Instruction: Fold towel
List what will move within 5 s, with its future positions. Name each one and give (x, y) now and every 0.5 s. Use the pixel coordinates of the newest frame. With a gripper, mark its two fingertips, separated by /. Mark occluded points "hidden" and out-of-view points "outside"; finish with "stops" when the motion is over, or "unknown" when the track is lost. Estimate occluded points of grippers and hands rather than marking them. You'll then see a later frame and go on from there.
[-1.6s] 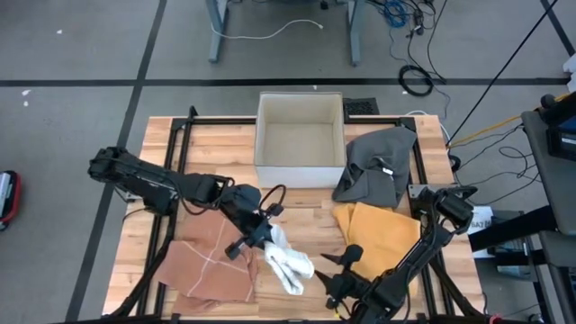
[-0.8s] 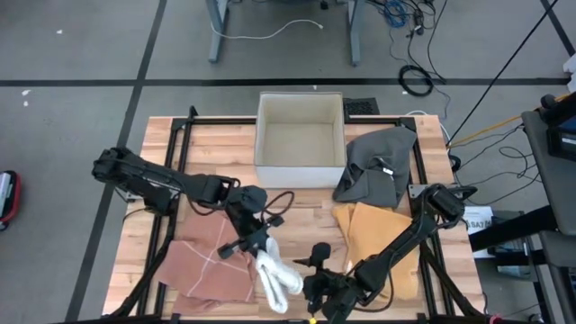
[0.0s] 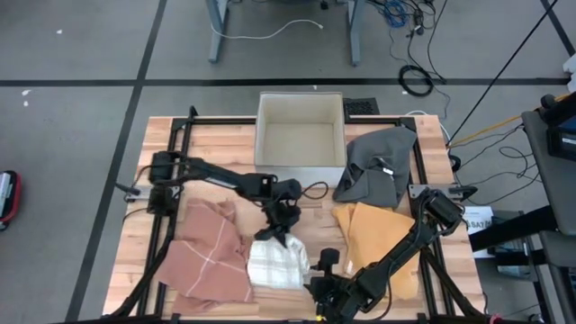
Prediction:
white plaid towel: (277, 263) (292, 252) (301, 245) (301, 245) (302, 242) (302, 238) (302, 243) (301, 244) (301, 238) (300, 235) (299, 232)
robot's left gripper: (288, 245)/(287, 246) (308, 220)/(303, 227) (313, 215)/(306, 225) (294, 222)/(286, 231) (274, 264)/(263, 272) (285, 255)/(277, 264) (279, 260)/(278, 261) (279, 255)/(278, 255) (285, 243)/(285, 244) stops
robot's right gripper: (304, 283)/(306, 267) (315, 280)/(318, 264) (315, 284)/(315, 268) (320, 276)/(319, 262) (320, 262)/(319, 253) (316, 257)/(316, 257) (312, 265)/(312, 265) (315, 265)/(315, 265) (324, 236)/(324, 235) (316, 256)/(313, 242) (306, 258)/(305, 244)

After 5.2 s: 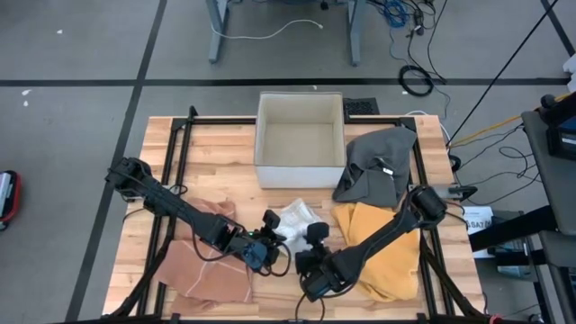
white plaid towel: (299, 229) (297, 229) (291, 229) (285, 228) (285, 221) (285, 216) (289, 216) (293, 219) (296, 224) stops
robot's left gripper: (286, 239)/(286, 240) (286, 241)/(285, 242) (284, 248)/(284, 248) (283, 249)/(282, 250) (280, 241)/(277, 247) (273, 271)/(265, 280) (286, 238)/(281, 246) (287, 245)/(283, 250) (286, 252)/(282, 257) (286, 251)/(282, 257) (277, 238)/(273, 243)
robot's right gripper: (304, 249)/(304, 236) (302, 245)/(303, 232) (297, 241)/(297, 228) (293, 234)/(293, 228) (294, 226)/(294, 225) (296, 223)/(296, 222) (298, 223)/(298, 222) (302, 225)/(303, 224) (305, 231)/(305, 230) (302, 236)/(302, 235) (304, 236)/(304, 235)

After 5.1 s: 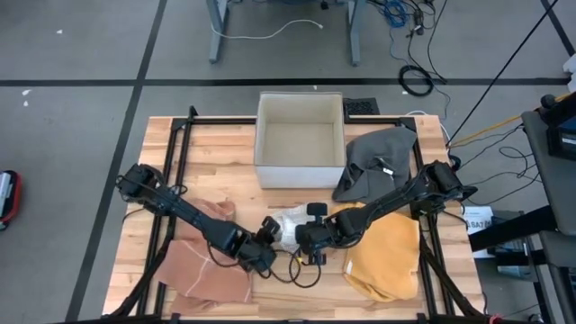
white plaid towel: (295, 229) (294, 229) (292, 229) (290, 229) (291, 225) (292, 225) (288, 240) (284, 250) (284, 247) (283, 248) (281, 252)
robot's left gripper: (276, 240)/(273, 246) (286, 252)/(283, 257) (285, 253)/(282, 259) (289, 248)/(284, 257) (291, 238)/(284, 251) (285, 244)/(285, 244) (275, 270)/(275, 270) (271, 281)/(271, 281) (275, 267)/(275, 268) (276, 269)/(271, 275) (273, 244)/(269, 255)
robot's right gripper: (303, 236)/(303, 234) (300, 226)/(300, 225) (296, 224)/(296, 223) (294, 223)/(294, 222) (294, 223)/(294, 222) (297, 223)/(297, 222) (300, 222)/(300, 220) (294, 222)/(294, 221) (290, 236)/(290, 235) (291, 241)/(291, 234) (293, 247)/(292, 239)

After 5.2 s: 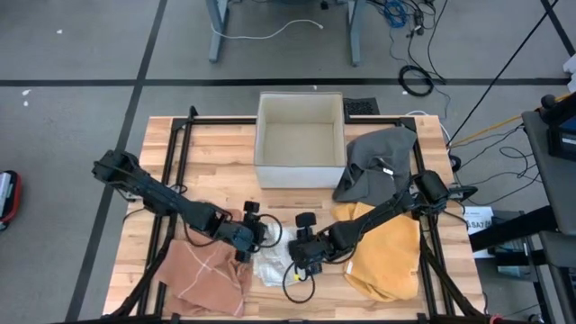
white plaid towel: (280, 255) (281, 257) (284, 259) (289, 261) (292, 261) (292, 260) (292, 260) (292, 259) (291, 258) stops
robot's left gripper: (268, 229)/(265, 240) (267, 222)/(266, 233) (263, 229)/(263, 240) (258, 247)/(259, 258) (271, 263)/(273, 274) (281, 261)/(284, 271) (287, 257)/(289, 264) (286, 267)/(286, 267) (271, 253)/(271, 253) (265, 242)/(265, 242) (266, 238)/(266, 238)
robot's right gripper: (295, 247)/(294, 239) (296, 248)/(294, 240) (304, 261)/(302, 253) (314, 278)/(313, 269) (308, 290)/(306, 282) (300, 277)/(299, 270) (301, 281)/(300, 273) (306, 279)/(306, 278) stops

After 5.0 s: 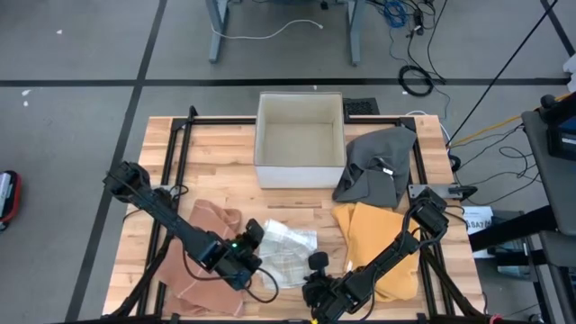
white plaid towel: (289, 256) (289, 261) (289, 264) (284, 262) (281, 261) (281, 262) (280, 264) (275, 269) stops
robot's left gripper: (266, 238)/(266, 238) (266, 252)/(266, 252) (271, 265)/(271, 266) (268, 274)/(268, 274) (268, 276)/(267, 276) (266, 279)/(266, 279) (266, 273)/(266, 273) (259, 281)/(259, 282) (252, 279)/(252, 280) (260, 272)/(256, 279) (258, 276)/(252, 283)
robot's right gripper: (306, 279)/(306, 279) (311, 282)/(310, 280) (307, 281)/(307, 274) (302, 270)/(302, 264) (305, 274)/(304, 263) (281, 256)/(282, 246) (288, 272)/(288, 262) (288, 272)/(287, 262) (284, 274)/(282, 264) (283, 278)/(281, 268) (271, 286)/(269, 276)

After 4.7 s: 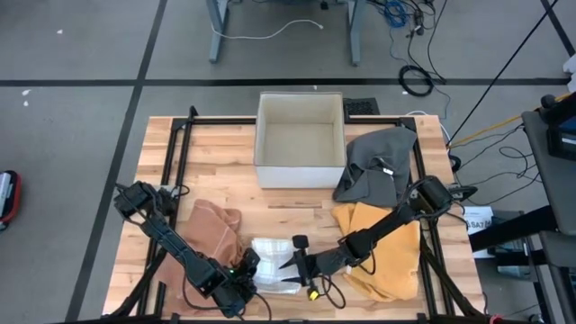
white plaid towel: (275, 265) (272, 268) (275, 266) (281, 264) (285, 262) (289, 262) (294, 251) (296, 247) (298, 246) (299, 245) (300, 240)
robot's left gripper: (261, 271)/(256, 279) (253, 274)/(247, 281) (249, 273)/(244, 281) (271, 252)/(269, 262) (273, 253)/(270, 263) (278, 254)/(275, 264) (282, 238)/(279, 247) (285, 238)/(282, 247) (286, 241)/(283, 250) stops
robot's right gripper: (281, 280)/(279, 269) (271, 294)/(267, 284) (278, 285)/(275, 276) (283, 283)/(280, 274) (284, 287)/(280, 277) (284, 292)/(279, 283) (310, 263)/(306, 252) (312, 273)/(308, 262) (302, 271)/(296, 254) (300, 257)/(298, 246) (297, 249)/(297, 248)

